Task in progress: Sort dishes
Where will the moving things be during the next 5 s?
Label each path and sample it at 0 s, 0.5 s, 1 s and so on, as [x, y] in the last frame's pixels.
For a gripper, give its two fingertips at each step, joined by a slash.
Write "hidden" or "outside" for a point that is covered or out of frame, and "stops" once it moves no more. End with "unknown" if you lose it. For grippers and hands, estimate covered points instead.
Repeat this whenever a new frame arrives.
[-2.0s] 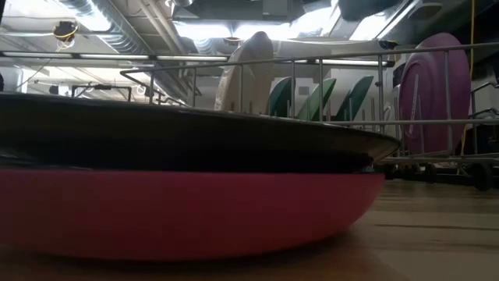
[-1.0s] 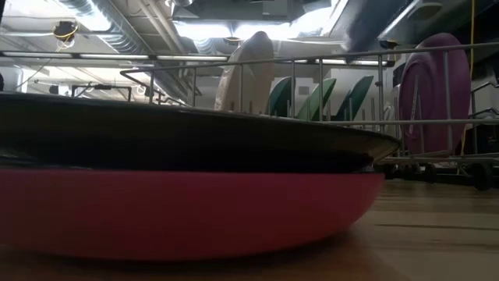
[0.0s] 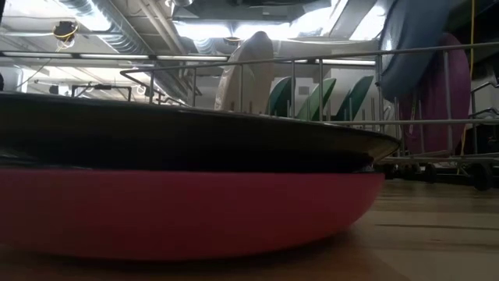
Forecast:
light blue plate: [413, 35] [404, 37] [398, 46] [396, 56] [400, 63] [407, 72] [412, 79] [409, 87] [407, 92] [405, 91] [400, 89]
right gripper: outside outside outside [378, 18]/[399, 15] [384, 25]/[405, 22] [393, 30]/[414, 28] [398, 37]/[420, 36] [389, 45]/[421, 41] [388, 52]/[421, 47] [383, 51]/[417, 44] [377, 51]/[415, 42]

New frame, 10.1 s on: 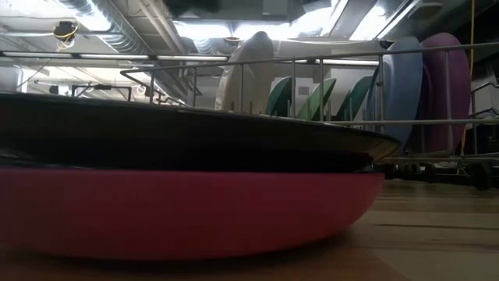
brown plate with white flower: [160, 136] [160, 136] [161, 136] [162, 136] [186, 139] [216, 143] [246, 147] [253, 143] [251, 140] [273, 136] [282, 124]
navy patterned plate with white underside: [156, 170] [156, 170] [156, 170] [156, 170] [173, 171] [194, 172] [214, 173] [230, 172] [230, 172] [238, 174] [242, 172]
pink plate: [165, 212] [165, 212] [165, 212] [165, 212] [179, 216] [195, 221] [212, 226] [226, 230] [225, 229] [242, 236] [248, 244]
left gripper: outside [73, 89]/[4, 51] [70, 106]/[9, 85] [67, 128]/[14, 128] [80, 135]/[28, 143] [96, 139]/[43, 152] [113, 142]/[58, 160] [105, 140]/[59, 160] [109, 137]/[62, 156] [158, 119]/[109, 140] [166, 93]/[134, 110]
right gripper: outside [462, 43]/[497, 51] [442, 78]/[484, 88] [418, 122]/[467, 135] [419, 132]/[466, 165] [426, 132]/[469, 191] [433, 133]/[472, 217] [444, 136]/[491, 228] [444, 133]/[485, 226] [444, 133]/[491, 226] [459, 123]/[495, 209]

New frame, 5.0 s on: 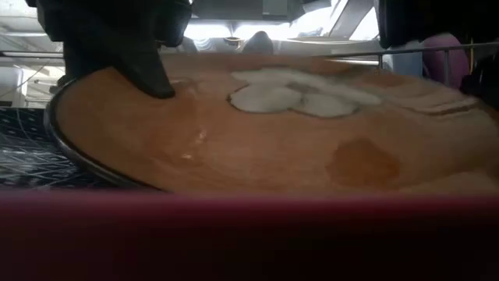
brown plate with white flower: [281, 129] [295, 59] [287, 14] [256, 2] hidden [251, 0] [253, 0] [251, 0] hidden hidden hidden
left gripper: [165, 96]/[133, 113] [184, 44]/[158, 60] [195, 18]/[178, 30] outside outside outside outside outside outside outside outside
right gripper: [460, 125]/[495, 215] [445, 99]/[488, 123] outside outside outside outside outside outside outside outside outside

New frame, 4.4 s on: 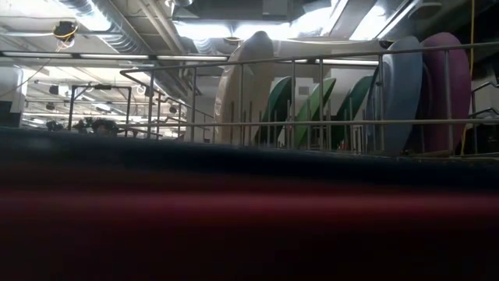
brown plate with white flower: hidden hidden hidden hidden hidden hidden hidden hidden [285, 16] [285, 44] [285, 72]

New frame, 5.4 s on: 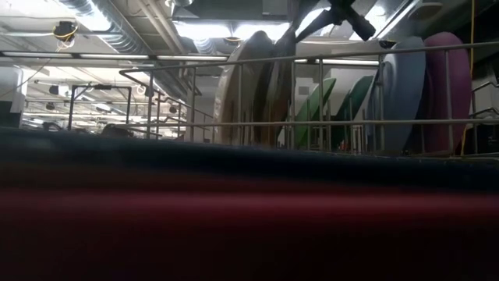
navy patterned plate with white underside: [248, 170] [248, 170] [248, 170] [248, 170] [248, 170] [248, 170] [256, 137] [268, 84] [264, 74] [261, 64] [258, 65]
pink plate: [248, 244] [248, 244] [248, 244] [248, 244] [248, 244] [248, 244] [267, 228] [291, 203] [277, 203] [264, 204] [258, 204]
left gripper: outside outside outside outside [55, 30]/[16, 0] [70, 142]/[0, 137] [111, 126]/[34, 149] [113, 88]/[84, 126] [102, 45]/[84, 66] [92, 2]/[84, 6] [93, 3]/[85, 8]

